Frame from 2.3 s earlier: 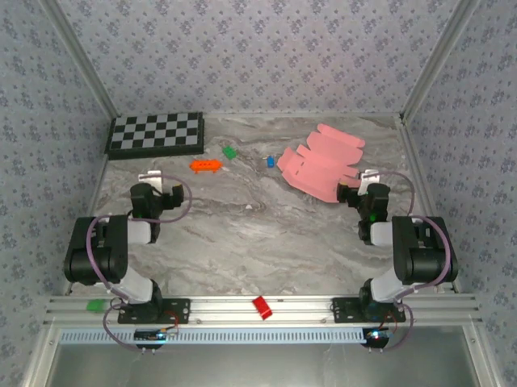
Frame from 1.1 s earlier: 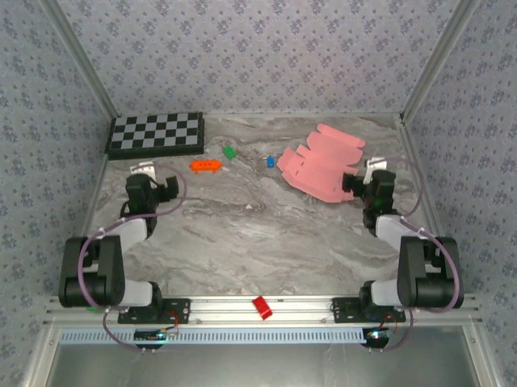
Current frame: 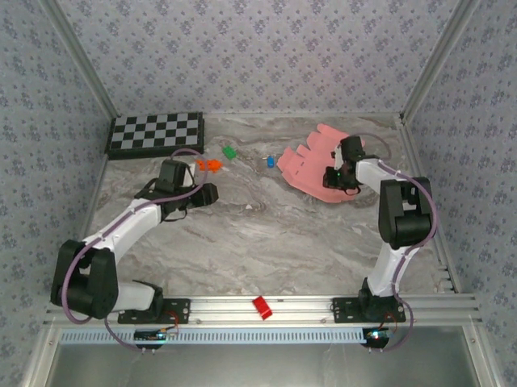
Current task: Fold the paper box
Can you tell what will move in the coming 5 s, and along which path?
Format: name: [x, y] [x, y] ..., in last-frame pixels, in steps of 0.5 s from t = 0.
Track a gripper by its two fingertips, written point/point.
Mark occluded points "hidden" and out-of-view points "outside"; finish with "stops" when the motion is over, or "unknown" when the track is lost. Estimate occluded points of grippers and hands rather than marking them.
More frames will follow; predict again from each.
pink paper box blank: [322, 164] [322, 171] [313, 189] [313, 189] [314, 190] [310, 195] [291, 204] [278, 209] [278, 210] [276, 213] [273, 217]
robot's left gripper: [199, 197]/[214, 193] [215, 199]/[228, 197] [228, 200]/[237, 199] [263, 189]/[264, 189] [287, 196]/[287, 196] [276, 201]/[277, 201] [257, 197]/[262, 196] [253, 190]/[261, 189] [254, 195]/[261, 194] [253, 212]/[258, 211] [251, 202]/[257, 201]
robot's right gripper: [327, 184]/[332, 185] [320, 204]/[325, 205] [288, 218]/[294, 218] [315, 188]/[318, 189] [331, 187]/[332, 188] [324, 197]/[326, 197] [303, 220]/[305, 220] [280, 220]/[283, 220] [296, 209]/[298, 209] [292, 228]/[294, 228] [271, 236]/[272, 236]

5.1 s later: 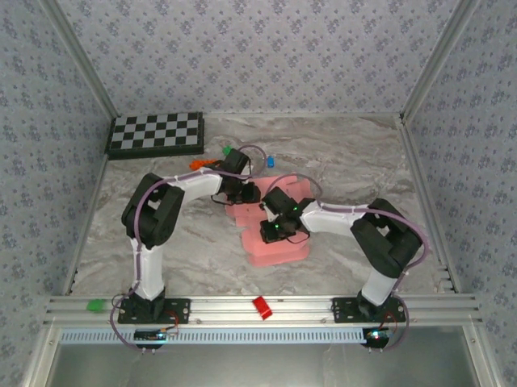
robot's left gripper: [252, 201]/[257, 200] [253, 194]/[261, 193] [238, 174]/[252, 173] [238, 178]/[252, 176] [233, 180]/[250, 178] [231, 183]/[247, 181] [239, 179]/[251, 178] [246, 181]/[257, 180] [229, 180]/[245, 179] [222, 209]/[238, 207] [226, 216]/[241, 214]
robot's right gripper: [265, 237]/[267, 237] [258, 221]/[259, 220] [277, 208]/[278, 208] [277, 212]/[277, 212] [275, 211]/[276, 211] [275, 210]/[275, 210] stops

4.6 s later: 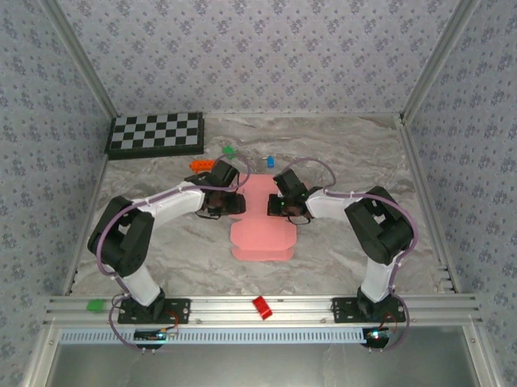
robot's left gripper: [223, 210]/[239, 208] [227, 215]/[242, 213] [235, 210]/[245, 209] [243, 209]/[253, 209] [239, 206]/[250, 207] [250, 212]/[250, 212] [247, 226]/[247, 226] [240, 219]/[241, 220] [236, 213]/[240, 214] [254, 208]/[254, 208] [252, 217]/[252, 217]
robot's right gripper: [272, 208]/[272, 208] [272, 208]/[272, 208] [271, 208]/[272, 208] [271, 208]/[272, 208] [273, 209]/[273, 209] [273, 192]/[273, 192] [275, 195]/[275, 195] [280, 204]/[281, 204] [284, 198]/[287, 198] [290, 187]/[303, 187] [289, 190]/[300, 191]

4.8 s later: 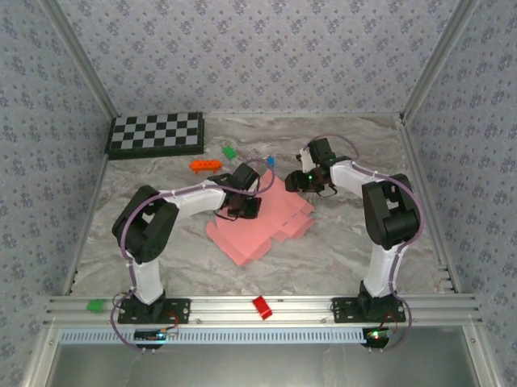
pink paper box blank: [258, 214] [258, 214] [258, 214] [262, 209] [269, 199] [272, 198] [270, 203] [267, 208] [266, 210] stops
robot's left gripper: [253, 214]/[253, 214] [251, 217]/[251, 217] [251, 217]/[251, 217] [252, 217]/[252, 217] [237, 198]/[245, 198] [212, 197]/[221, 196] [205, 194]/[214, 192] [202, 191]/[211, 188] [208, 181]/[217, 178] [214, 181]/[224, 179] [218, 189]/[226, 186]
robot's right gripper: [289, 187]/[301, 187] [289, 190]/[299, 191] [288, 192]/[294, 192] [290, 190]/[290, 190] [291, 174]/[291, 174] [290, 166]/[290, 166] [280, 175]/[280, 175] [277, 177]/[277, 177] [274, 181]/[274, 181] stops

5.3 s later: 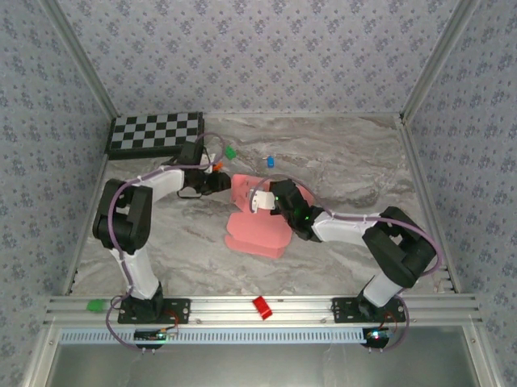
pink paper box blank: [266, 214] [265, 205] [269, 190] [268, 196] stops
robot's left gripper: [221, 188]/[229, 186] [218, 186]/[225, 183] [216, 181]/[224, 178] [216, 181]/[223, 178] [214, 168]/[223, 167] [226, 171]/[233, 171] [234, 174]/[241, 174] [239, 175]/[245, 176] [241, 181]/[247, 183] [244, 179]/[250, 182] [246, 181]/[253, 185]
robot's right gripper: [272, 185]/[272, 185] [273, 180]/[273, 180] [274, 170]/[274, 169] [275, 178]/[275, 178] stops

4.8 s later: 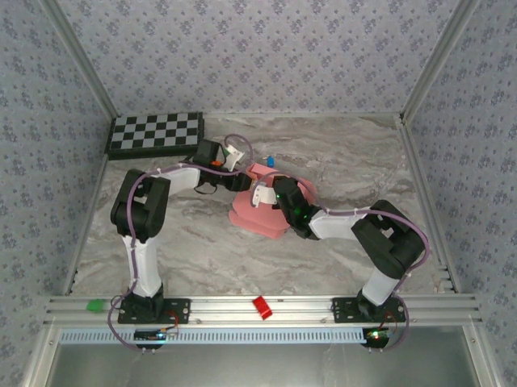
pink paper box blank: [271, 199] [270, 199] [270, 198] [270, 198] [269, 197] [268, 197] [265, 198] [260, 199] [255, 197] stops
robot's left gripper: [247, 180]/[253, 183] [247, 180]/[253, 183] [248, 180]/[253, 183] [248, 175]/[255, 179] [251, 177]/[257, 180] [252, 177]/[254, 178] [253, 177]/[253, 178] [249, 179]/[250, 179] [236, 178]/[237, 178] [229, 192]/[230, 192] [229, 188]/[229, 188]
robot's right gripper: [277, 179]/[277, 178] [276, 178]/[276, 178] [276, 178]/[276, 178] [276, 178]/[276, 177] [276, 178]/[276, 177] [275, 176]/[275, 176] [274, 174]/[274, 174] [270, 176]/[275, 161] [270, 159]/[286, 143] [281, 155]/[301, 147] [283, 163]/[292, 161]

